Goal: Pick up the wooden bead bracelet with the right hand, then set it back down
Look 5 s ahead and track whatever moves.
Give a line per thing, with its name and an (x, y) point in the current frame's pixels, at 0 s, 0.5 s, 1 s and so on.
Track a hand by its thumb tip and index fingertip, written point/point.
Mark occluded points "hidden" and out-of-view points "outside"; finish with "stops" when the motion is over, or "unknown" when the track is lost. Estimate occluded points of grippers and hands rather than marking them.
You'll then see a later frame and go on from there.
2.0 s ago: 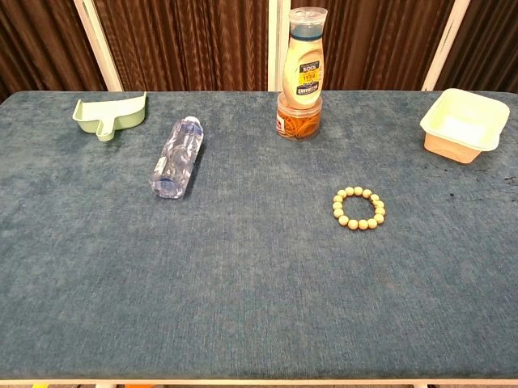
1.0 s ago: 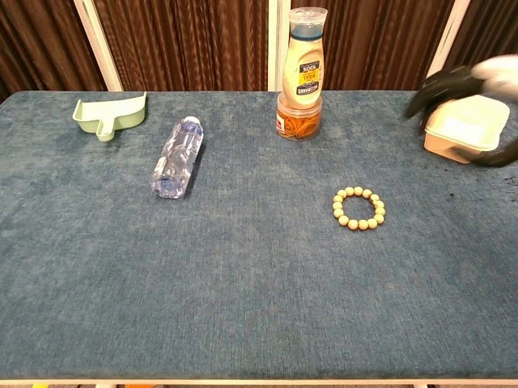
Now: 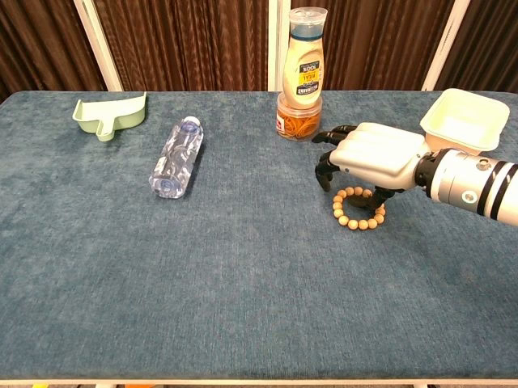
wooden bead bracelet: (359, 209) (357, 208) (359, 209) (369, 145) (407, 100) (401, 116) (438, 170) (429, 149) (399, 116) (376, 113) (383, 112)
right robot hand: (350, 200)/(327, 189) (342, 210)/(325, 200) (345, 210)/(334, 204) (383, 132)/(374, 124) (419, 86)/(408, 79) (407, 105)/(395, 98) (434, 150)/(428, 145) (450, 122)/(437, 133) (433, 78)/(408, 99) (428, 26)/(383, 95) (400, 52)/(402, 98)

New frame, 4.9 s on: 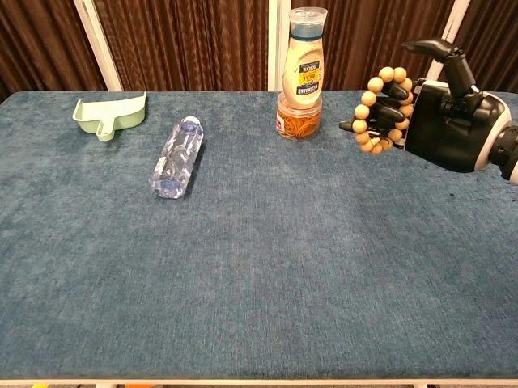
wooden bead bracelet: (384, 110) (380, 118) (374, 113) (353, 101) (356, 99) (361, 97) (361, 98) (361, 103) (363, 103) (359, 101) (372, 103)
right robot hand: (405, 47)/(403, 95) (386, 69)/(399, 104) (384, 73)/(393, 100) (389, 67)/(365, 85) (408, 25)/(359, 79) (401, 29)/(371, 79) (376, 62)/(373, 84) (376, 64)/(373, 91) (380, 70)/(377, 95) (385, 73)/(363, 89) (398, 91)/(367, 94)

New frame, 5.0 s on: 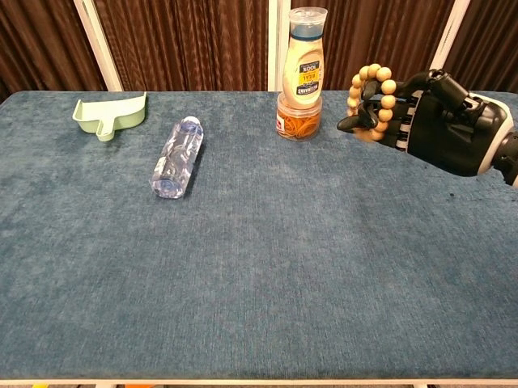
wooden bead bracelet: (372, 103) (382, 103) (394, 102) (397, 103) (395, 103) (397, 102) (400, 101) (397, 101) (399, 109) (377, 159) (358, 228)
right robot hand: (398, 91)/(367, 94) (414, 90)/(367, 91) (453, 37)/(385, 91) (436, 47)/(401, 100) (423, 67)/(402, 102) (419, 78)/(402, 101) (425, 81)/(404, 99) (425, 84)/(390, 92) (435, 71)/(383, 102) (408, 134)/(383, 134) (441, 162)/(418, 112)

